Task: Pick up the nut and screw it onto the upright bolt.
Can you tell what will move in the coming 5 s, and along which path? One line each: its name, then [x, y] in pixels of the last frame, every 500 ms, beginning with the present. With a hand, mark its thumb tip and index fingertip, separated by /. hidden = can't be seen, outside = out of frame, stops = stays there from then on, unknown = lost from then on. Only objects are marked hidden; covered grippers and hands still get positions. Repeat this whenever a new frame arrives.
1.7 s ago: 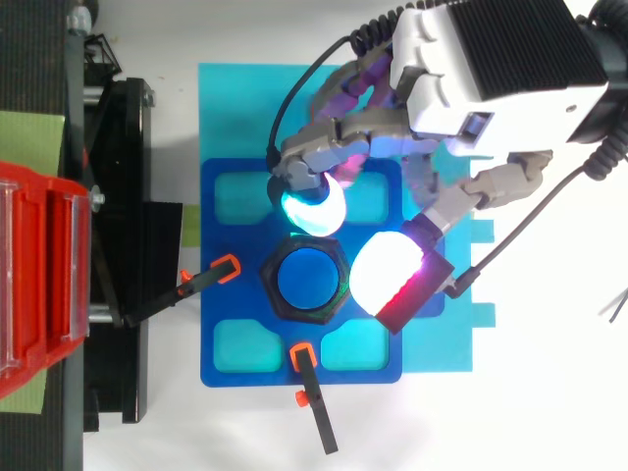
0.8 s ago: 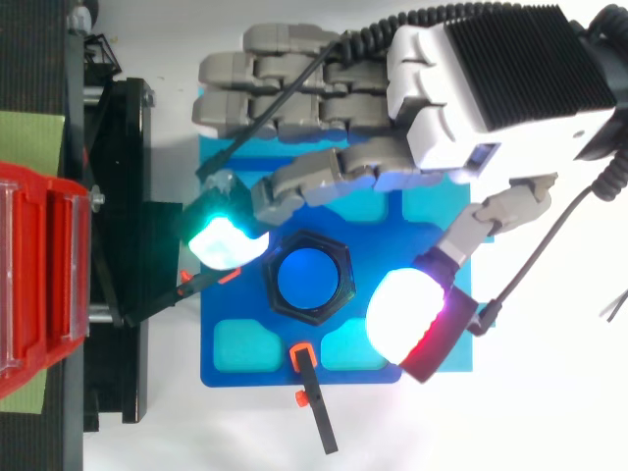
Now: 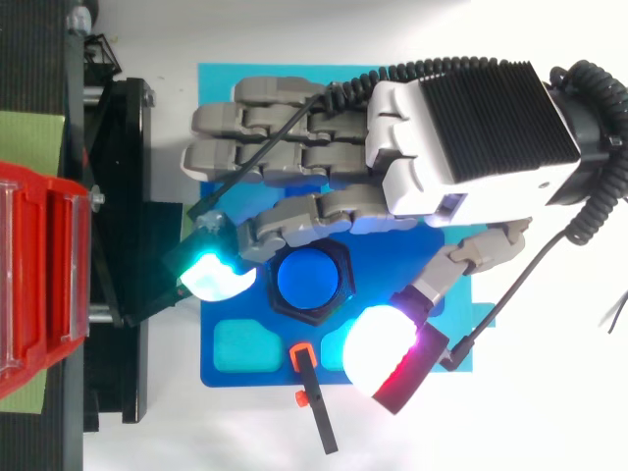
five-fingered robot hand: [365, 369]/[211, 284] [372, 366]/[226, 277] [376, 352]/[249, 263] [374, 319]/[284, 236] [374, 291]/[313, 213] [381, 272]/[306, 192] [393, 249]/[274, 158] [402, 287]/[238, 196] [392, 333]/[237, 248] [387, 334]/[246, 247] [386, 332]/[262, 240]

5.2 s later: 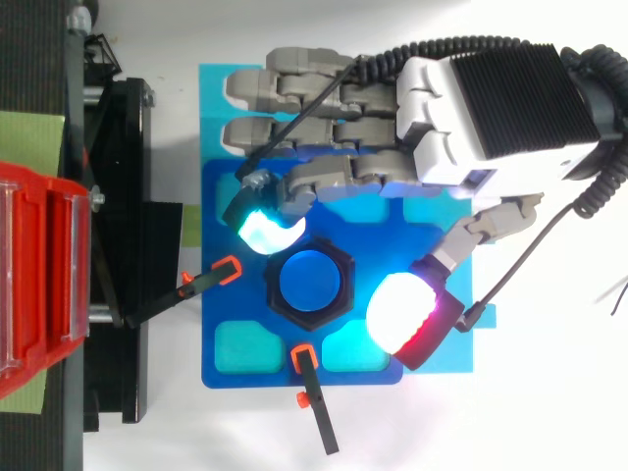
five-fingered robot hand: [386, 331]/[268, 237] [389, 301]/[296, 222] [394, 265]/[318, 197] [395, 209]/[270, 122] [389, 269]/[251, 176] [385, 295]/[249, 202] [382, 304]/[249, 213] [379, 308]/[253, 221] [378, 310]/[261, 226] [378, 290]/[291, 211] [378, 270]/[322, 196]

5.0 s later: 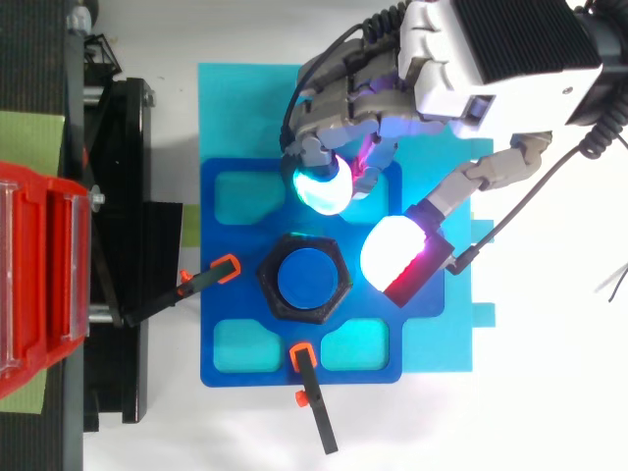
five-fingered robot hand: [378, 270]/[322, 196] [383, 282]/[280, 200] [387, 296]/[248, 207] [382, 312]/[254, 224] [378, 329]/[260, 241] [380, 299]/[286, 216] [380, 297]/[301, 213] [381, 288]/[299, 207] [377, 276]/[240, 173] [372, 318]/[213, 216] [368, 355]/[215, 262]

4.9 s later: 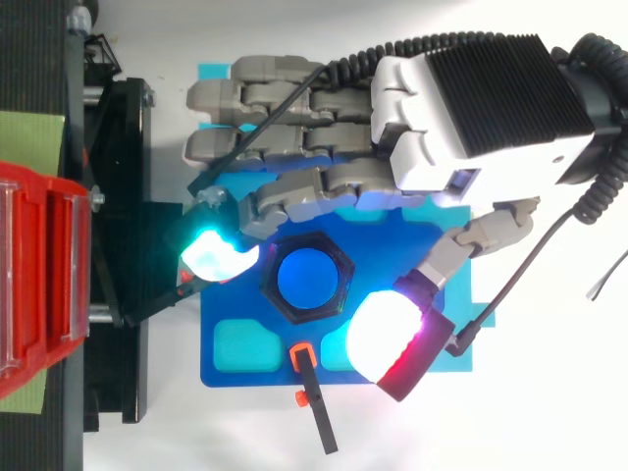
five-fingered robot hand: [367, 356]/[212, 263] [371, 348]/[229, 261] [372, 340]/[246, 252] [373, 313]/[273, 223] [373, 270]/[297, 189] [387, 268]/[245, 168] [460, 250]/[295, 135] [525, 203]/[410, 88] [589, 156]/[526, 40] [626, 133]/[595, 19] [626, 147]/[595, 37]

